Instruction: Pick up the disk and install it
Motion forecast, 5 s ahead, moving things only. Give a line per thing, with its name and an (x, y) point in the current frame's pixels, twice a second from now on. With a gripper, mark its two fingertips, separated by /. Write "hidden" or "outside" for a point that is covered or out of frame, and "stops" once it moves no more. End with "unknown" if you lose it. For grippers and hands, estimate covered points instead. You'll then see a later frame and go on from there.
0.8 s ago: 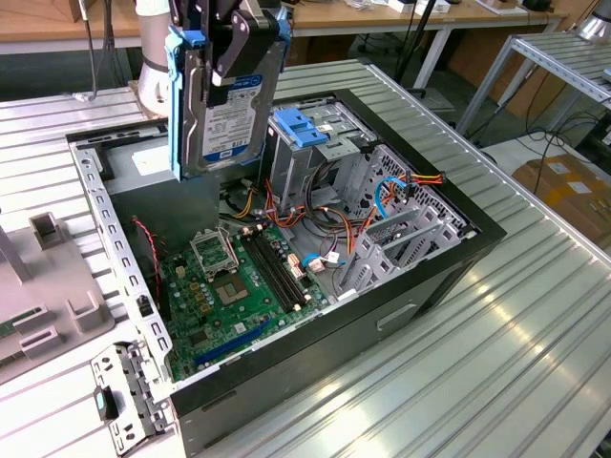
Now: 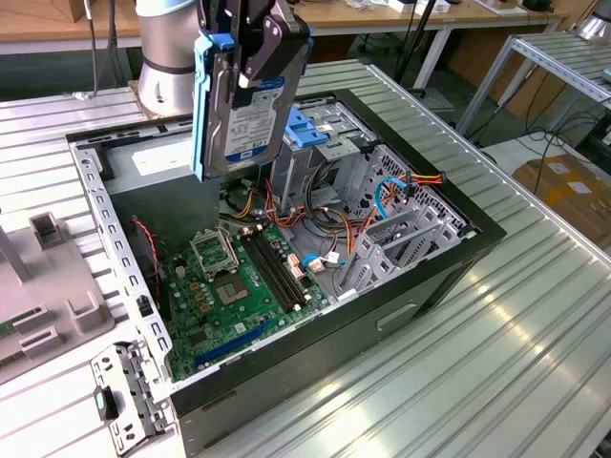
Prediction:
hard disk in blue caddy: (246, 103) (255, 104) (264, 104) (273, 104) (282, 104) (294, 103) (304, 103) (313, 105) (320, 110) (325, 115) (331, 119)
gripper: (221, 88)/(236, 105) (232, 89)/(247, 106) (241, 89)/(257, 106) (250, 90)/(265, 106) (262, 90)/(278, 106) (274, 90)/(289, 106) (284, 89)/(299, 105) (294, 90)/(310, 106) (301, 96)/(317, 112) (306, 101)/(323, 117) (311, 105)/(328, 121)

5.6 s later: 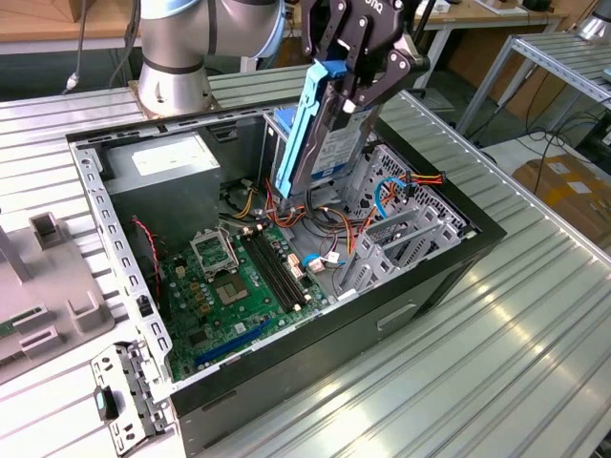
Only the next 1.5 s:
hard disk in blue caddy: (337, 124) (342, 127) (347, 130) (352, 133)
gripper: (318, 109)/(335, 126) (323, 112)/(340, 129) (328, 115)/(345, 132) (332, 117)/(350, 134)

